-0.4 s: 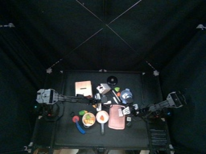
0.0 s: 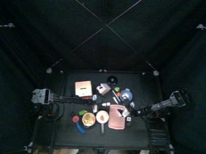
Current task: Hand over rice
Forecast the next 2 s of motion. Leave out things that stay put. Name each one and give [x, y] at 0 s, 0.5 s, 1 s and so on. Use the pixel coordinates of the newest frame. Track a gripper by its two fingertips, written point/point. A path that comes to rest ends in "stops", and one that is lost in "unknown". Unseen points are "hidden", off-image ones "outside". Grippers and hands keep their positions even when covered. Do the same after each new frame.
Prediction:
white rice box: [106, 104] [108, 109] [110, 111] stops
left gripper: [108, 106]/[108, 103] [108, 111]/[108, 107] stops
right gripper: [117, 110]/[122, 103] [114, 112]/[118, 104] [112, 114]/[114, 107] [112, 113]/[114, 108] [112, 113]/[114, 109]

